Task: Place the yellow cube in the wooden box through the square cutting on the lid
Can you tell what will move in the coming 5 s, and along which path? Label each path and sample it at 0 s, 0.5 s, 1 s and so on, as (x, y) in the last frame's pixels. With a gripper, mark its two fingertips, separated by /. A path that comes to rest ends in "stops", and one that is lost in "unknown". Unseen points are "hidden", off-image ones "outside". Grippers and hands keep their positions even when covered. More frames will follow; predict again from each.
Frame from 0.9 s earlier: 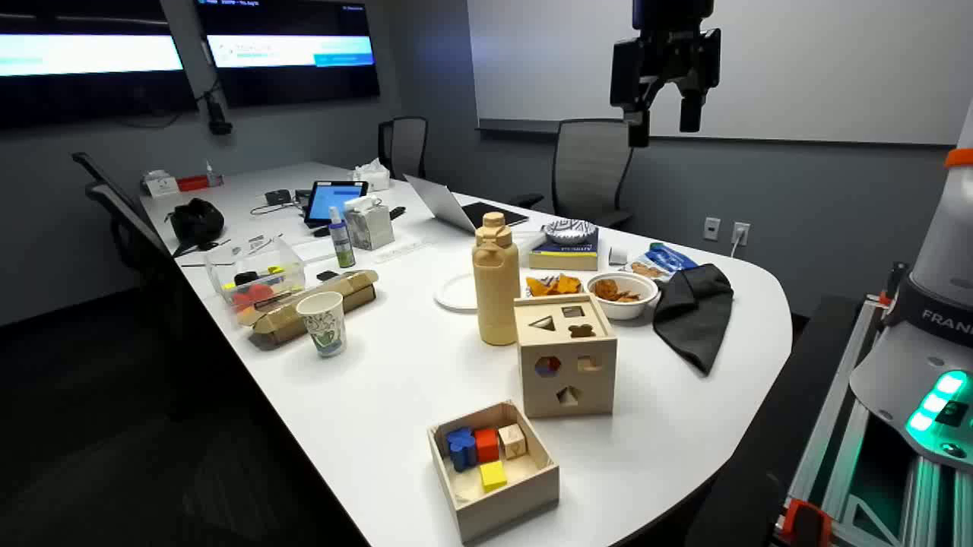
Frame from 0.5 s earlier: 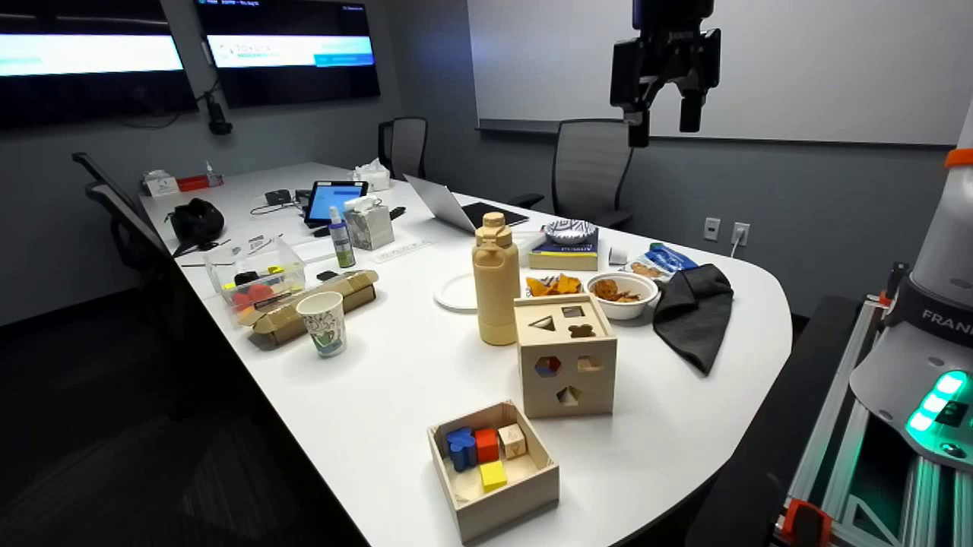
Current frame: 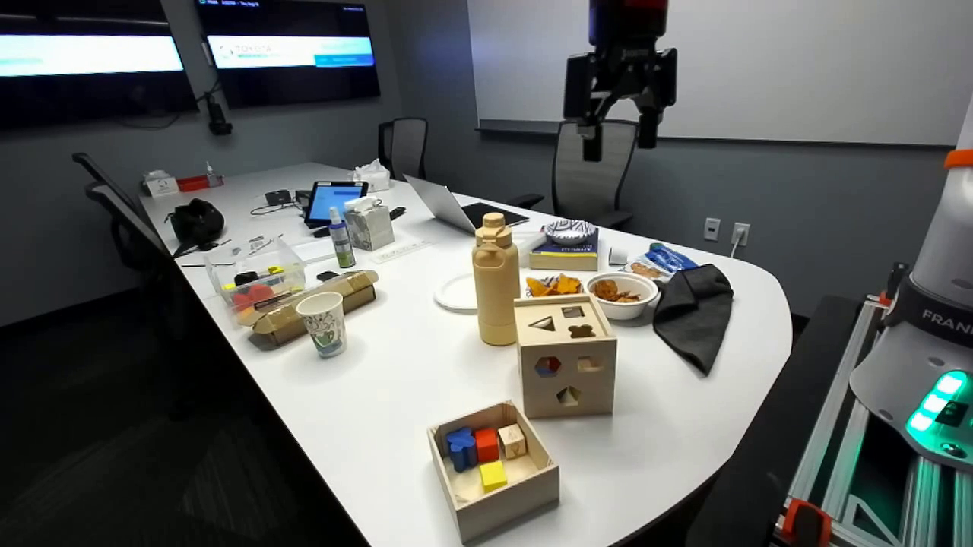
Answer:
gripper: (646, 148)/(597, 161) (547, 231)/(485, 250) (493, 347)/(420, 362) (490, 418)/(418, 431) (496, 444)/(423, 447) (526, 441)/(456, 443) (528, 426)/(462, 433) (519, 436)/(456, 450) (526, 450)/(463, 468) stops

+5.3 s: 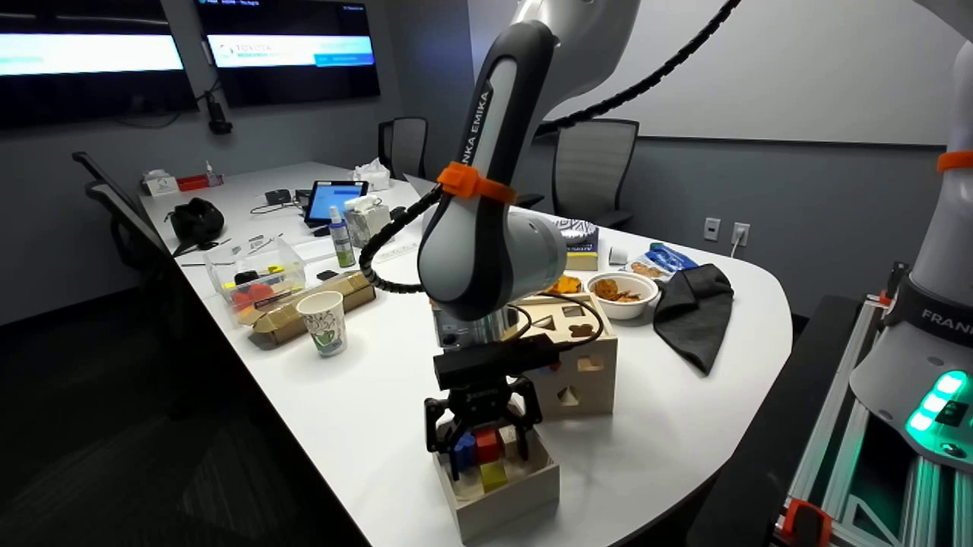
yellow cube: (493, 476) (493, 476) (493, 475) (495, 453) (507, 367) (556, 309) (586, 300) (585, 302) (580, 301) stops
gripper: (521, 457)/(459, 476) (512, 469)/(472, 481) (506, 475)/(483, 482) (504, 455)/(479, 463) (517, 362)/(491, 369) (573, 303)/(550, 308) (597, 296)/(576, 299) (595, 301)/(575, 303) (589, 299)/(569, 301) stops

